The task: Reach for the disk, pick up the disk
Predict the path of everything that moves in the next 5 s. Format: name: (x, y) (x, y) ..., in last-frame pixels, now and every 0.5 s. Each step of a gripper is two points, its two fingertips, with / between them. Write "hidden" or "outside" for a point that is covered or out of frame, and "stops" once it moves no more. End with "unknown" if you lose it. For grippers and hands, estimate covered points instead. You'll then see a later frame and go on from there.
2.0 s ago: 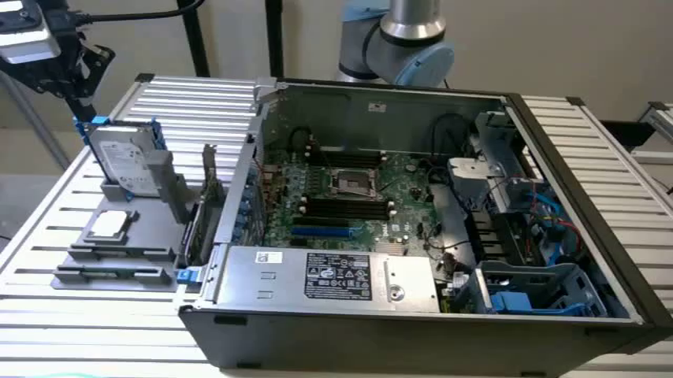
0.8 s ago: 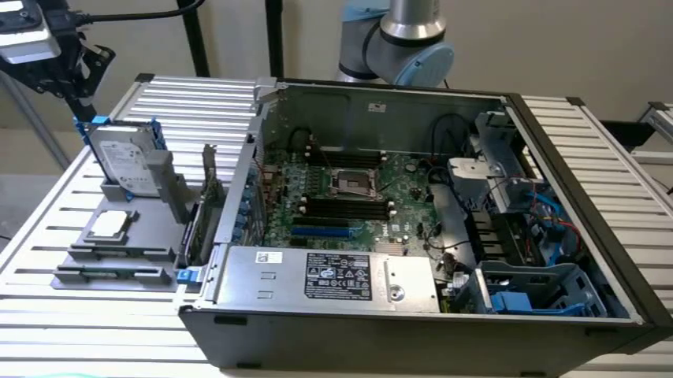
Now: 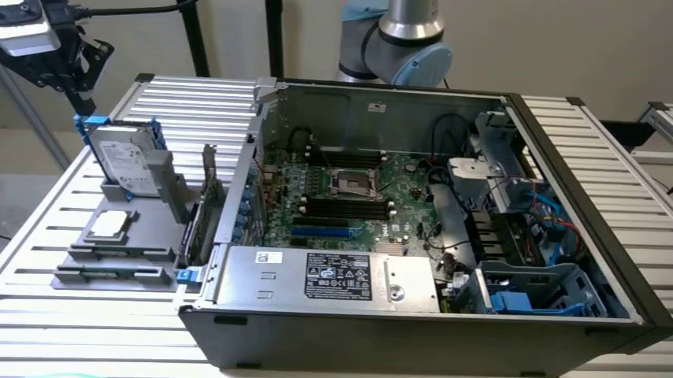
black robot gripper: (85, 113)/(90, 112) (84, 106)/(89, 105) (83, 101)/(88, 100) stops

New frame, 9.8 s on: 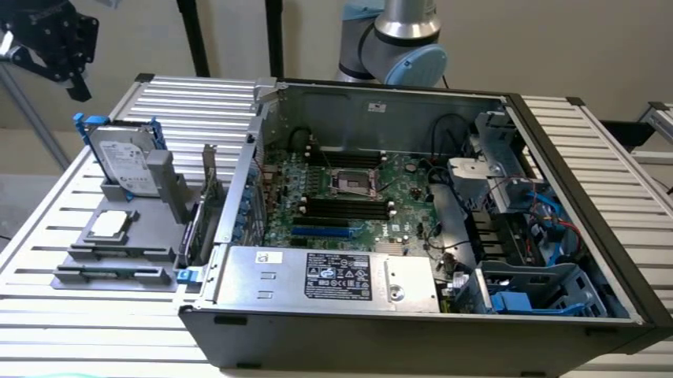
black robot gripper: (81, 100)/(86, 98) (81, 101)/(85, 98) (81, 101)/(85, 98) (81, 101)/(85, 98) (80, 101)/(85, 97) (78, 104)/(87, 94) (75, 108)/(90, 92) (75, 112)/(93, 93) (78, 118)/(96, 99) (82, 123)/(99, 104) (86, 129)/(102, 110)

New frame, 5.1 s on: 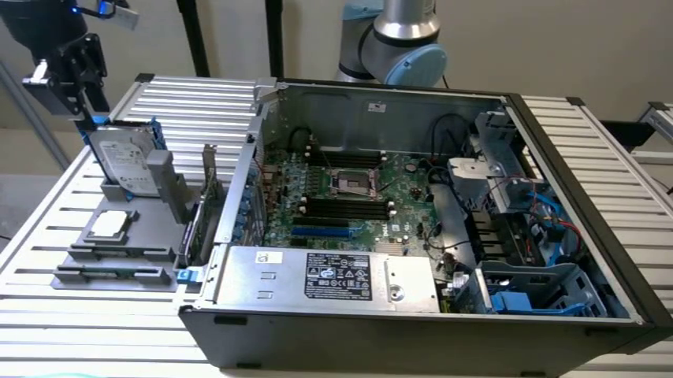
black robot gripper: (86, 130)/(103, 111) (90, 134)/(105, 116) (93, 137)/(108, 118) (96, 141)/(110, 121) (95, 143)/(110, 123) (95, 145)/(109, 125) (96, 146)/(110, 126) (96, 148)/(111, 128) stops

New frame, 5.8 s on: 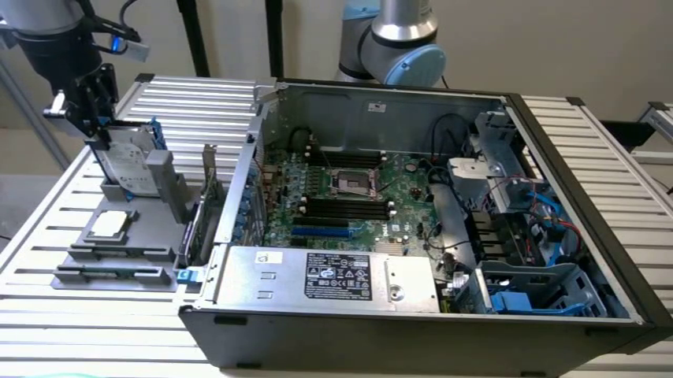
hard disk in blue caddy: (129, 158) (129, 158) (129, 158) (128, 160) (128, 157) (127, 154) (126, 152) (125, 149) (124, 141) (122, 127) (123, 113)
black robot gripper: (101, 149)/(110, 134) (101, 149)/(109, 137) (101, 150)/(108, 139) (100, 152)/(107, 141) (98, 149)/(106, 137) (97, 146)/(104, 134) (95, 142)/(102, 131) (93, 139)/(101, 127) (89, 130)/(96, 118) (83, 115)/(90, 104) (81, 100)/(89, 90)

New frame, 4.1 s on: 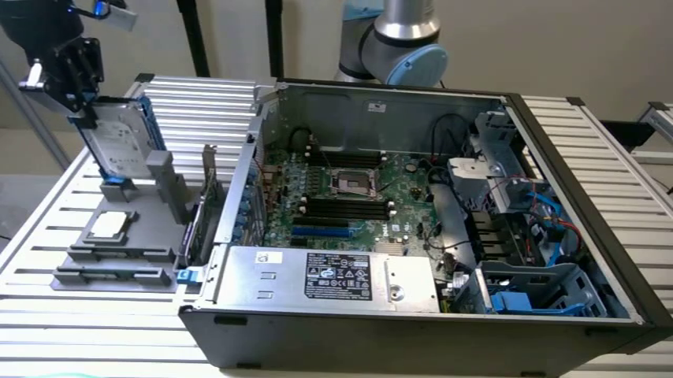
hard disk in blue caddy: (123, 139) (122, 124) (123, 110) (127, 97) (136, 82) (145, 67) (156, 54) (171, 47) (187, 40) (205, 37) (221, 36)
black robot gripper: (87, 127)/(95, 116) (82, 112)/(89, 101) (82, 97)/(90, 87) (86, 82)/(94, 72) (96, 67)/(103, 57) (106, 52)/(112, 42) (118, 38)/(123, 28) (134, 27)/(139, 18) (150, 17)/(155, 8) (168, 12)/(172, 4) (186, 11)/(189, 3)

